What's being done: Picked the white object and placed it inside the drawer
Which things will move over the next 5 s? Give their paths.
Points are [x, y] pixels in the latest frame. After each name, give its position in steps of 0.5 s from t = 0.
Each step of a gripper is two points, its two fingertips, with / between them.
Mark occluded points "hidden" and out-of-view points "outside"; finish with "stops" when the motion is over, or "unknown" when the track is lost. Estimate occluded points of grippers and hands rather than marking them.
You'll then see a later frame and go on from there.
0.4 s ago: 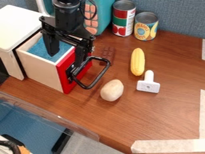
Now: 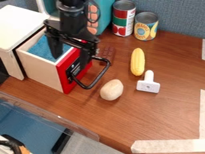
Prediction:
white T-shaped peg: [148, 83] [148, 83] [148, 83] [148, 83] [148, 83] [149, 83] [151, 82] [151, 81] [153, 70] [129, 54] [75, 38]
black robot gripper: [57, 58]/[83, 68] [81, 63]/[109, 72] [106, 69]/[134, 75] [122, 76]/[150, 81] [131, 78]/[159, 82] [135, 81]/[162, 84] [138, 83]/[164, 86] [138, 83]/[164, 86] [138, 73]/[167, 74] [113, 59]/[145, 56] [57, 48]/[89, 37]

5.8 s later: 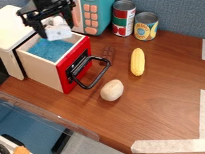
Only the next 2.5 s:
white T-shaped peg: [58, 30] [58, 29] [56, 31] [48, 37] [48, 47] [54, 59]
black robot gripper: [45, 38]/[72, 28] [45, 37]/[72, 29] [42, 38]/[69, 31] [35, 44]/[61, 38] [31, 46]/[58, 40] [31, 43]/[59, 37]

